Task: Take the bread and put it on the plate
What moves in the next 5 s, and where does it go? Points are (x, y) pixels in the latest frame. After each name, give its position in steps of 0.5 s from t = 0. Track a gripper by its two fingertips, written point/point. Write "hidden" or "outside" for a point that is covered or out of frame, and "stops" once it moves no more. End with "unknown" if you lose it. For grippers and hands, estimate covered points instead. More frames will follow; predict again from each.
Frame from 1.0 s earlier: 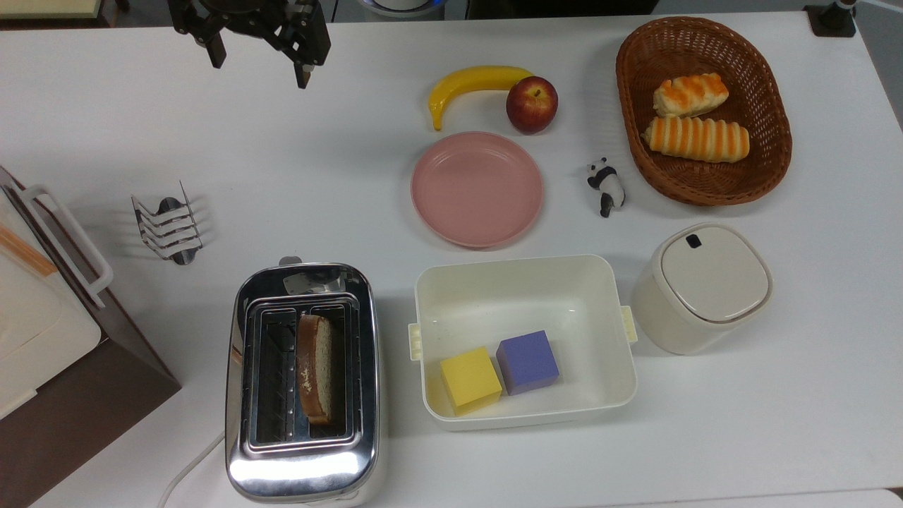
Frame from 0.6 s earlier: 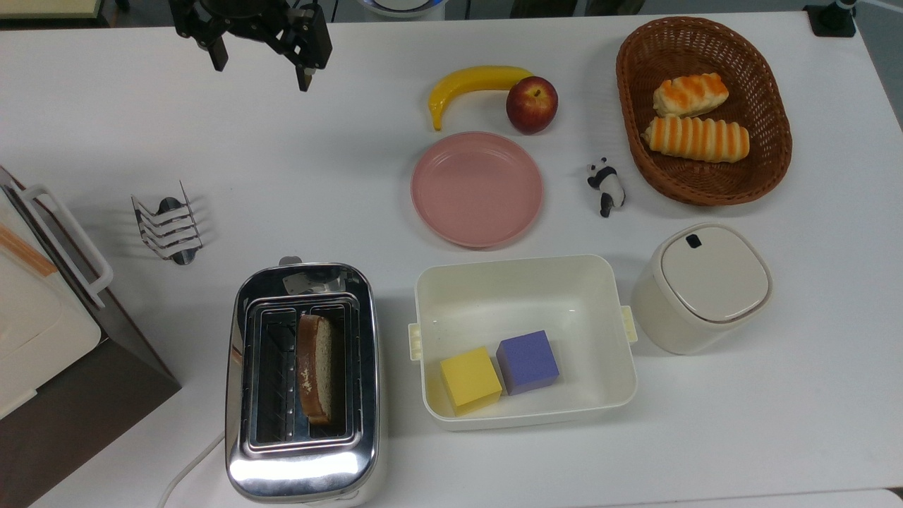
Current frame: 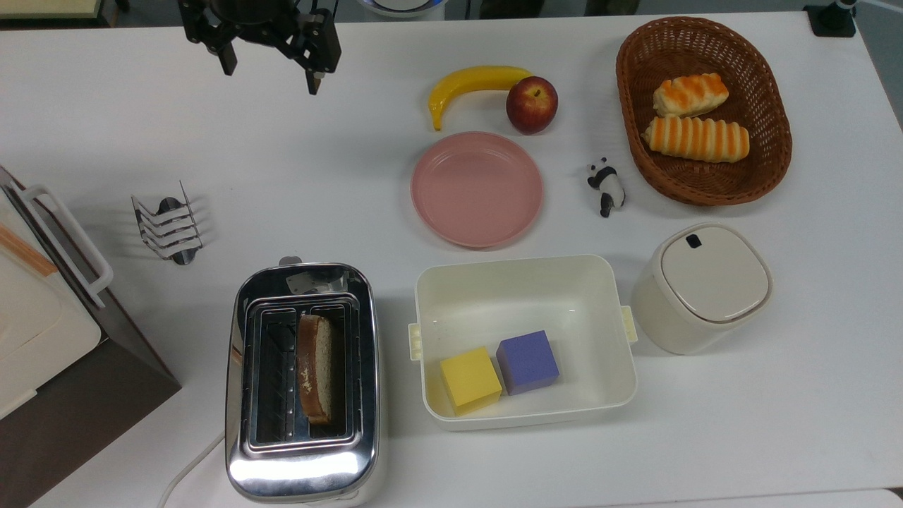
slice of bread: (315, 368) (315, 368) (315, 368) (315, 368) (315, 368) (315, 368) (314, 369) (313, 375) (294, 353) (322, 278) (402, 184)
gripper: (235, 71)/(312, 89) (242, 93)/(319, 108) (237, 109)/(315, 123) (237, 110)/(316, 124) (240, 162)/(321, 175) (255, 257)/(339, 267) (274, 320)/(339, 326) (310, 344)/(322, 345) (292, 318)/(304, 319) (311, 233)/(322, 234) (395, 155)/(404, 153)

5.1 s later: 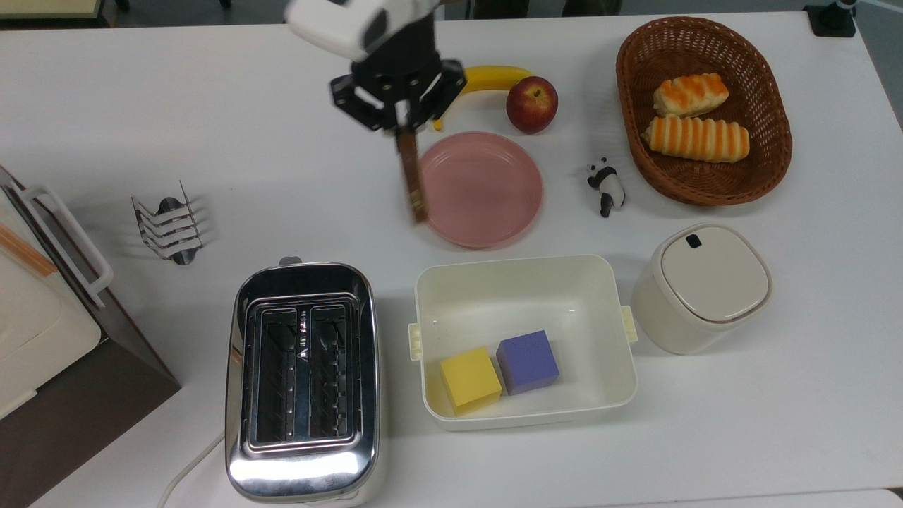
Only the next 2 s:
slice of bread: (411, 174) (471, 123) (471, 197) (444, 203) (444, 203)
gripper: (402, 147)/(410, 146) (463, 98)/(469, 94) (453, 139)/(498, 113) (356, 144)/(424, 126) (279, 92)/(356, 101)

